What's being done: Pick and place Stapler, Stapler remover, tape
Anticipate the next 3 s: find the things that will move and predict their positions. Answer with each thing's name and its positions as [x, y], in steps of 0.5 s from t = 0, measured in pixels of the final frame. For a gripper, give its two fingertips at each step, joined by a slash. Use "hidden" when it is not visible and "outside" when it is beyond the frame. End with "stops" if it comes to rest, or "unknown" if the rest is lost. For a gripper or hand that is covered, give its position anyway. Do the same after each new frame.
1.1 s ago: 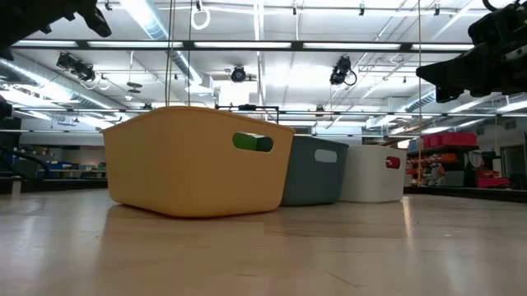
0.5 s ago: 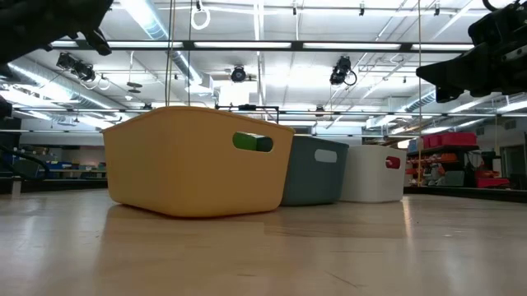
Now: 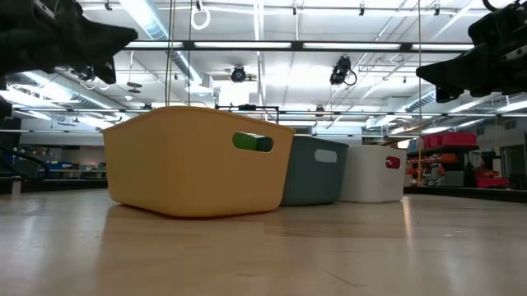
robot's left gripper: [137, 35]/[137, 34] [135, 68]/[134, 68] stops

